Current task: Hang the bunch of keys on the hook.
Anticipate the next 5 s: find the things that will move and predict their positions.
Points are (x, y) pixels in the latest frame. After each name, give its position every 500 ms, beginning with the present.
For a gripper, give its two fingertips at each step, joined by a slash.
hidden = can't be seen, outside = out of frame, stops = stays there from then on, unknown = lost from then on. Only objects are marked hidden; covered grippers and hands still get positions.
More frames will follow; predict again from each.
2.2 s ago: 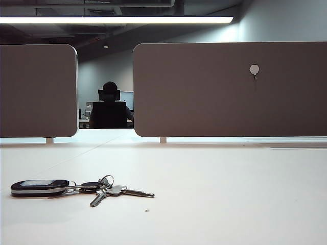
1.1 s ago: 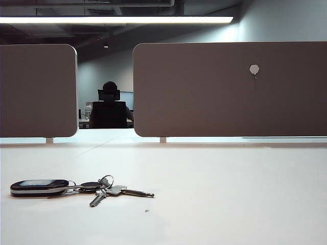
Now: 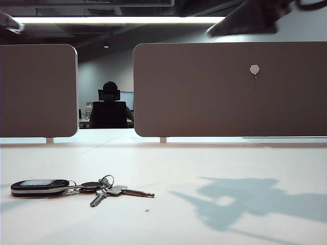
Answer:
bunch of keys with black fob: (77, 190) (77, 190) (77, 190) (77, 190) (72, 190) (101, 150) (196, 60) (255, 37) (260, 64) (256, 88) (259, 87)
robot's left gripper: (23, 24)/outside (3, 80)/(36, 62) (2, 80)/(35, 64) outside/(29, 72) outside/(27, 74) outside/(23, 78) (35, 22)/(69, 0) (85, 4)/outside (95, 20)/(128, 3) (99, 34)/(132, 20) (95, 42)/(129, 29)
robot's right gripper: (179, 16)/(210, 35) (104, 117)/(140, 123) (101, 181)/(132, 177) (96, 173)/(127, 170) (102, 187)/(122, 185) (106, 154)/(108, 154) (211, 1)/(213, 1) (254, 14)/(255, 14) (258, 43)/(259, 43) (256, 66)/(257, 66) (257, 71)/(258, 71)

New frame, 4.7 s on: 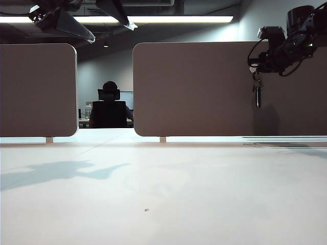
bunch of keys with black fob: (258, 90) (260, 85) (249, 92) (256, 98) (259, 100) (256, 94) (253, 86) (250, 87) (255, 94) (256, 95) (258, 97)
robot's left gripper: (97, 37)/(131, 23) (95, 44)/(129, 31) (94, 47)/(128, 35) (91, 53)/(126, 41) (91, 53)/(126, 41) (91, 54)/(125, 43) (89, 59)/(124, 47) (88, 61)/(123, 50) (86, 61)/(121, 51) stops
robot's right gripper: (256, 70)/(257, 70) (257, 65)/(258, 65) (251, 72)/(251, 72) (259, 79)/(260, 79) (261, 79)/(262, 79) (253, 72)/(254, 72) (253, 64)/(253, 64) (248, 67)/(248, 67) (252, 73)/(253, 73) (258, 78)/(258, 78) (253, 78)/(254, 78)

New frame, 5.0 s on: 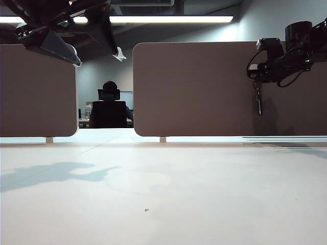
robot's left gripper: (85, 62)/(120, 53) (85, 63)/(120, 53) (84, 66)/(120, 57) (81, 71)/(117, 63) (81, 71)/(117, 63) (79, 64)/(115, 55) outside outside outside outside outside
robot's right gripper: (254, 78)/(254, 78) (253, 77)/(254, 77) (250, 79)/(251, 79) (250, 82)/(251, 82) (241, 87)/(252, 87) (246, 70)/(258, 68) (257, 49)/(258, 49) outside outside outside outside

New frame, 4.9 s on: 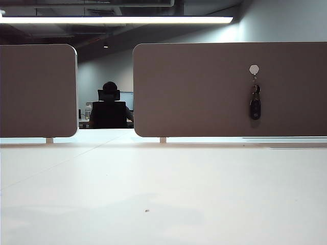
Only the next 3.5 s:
robot's left gripper: outside outside outside/(1, 104) outside outside outside outside outside

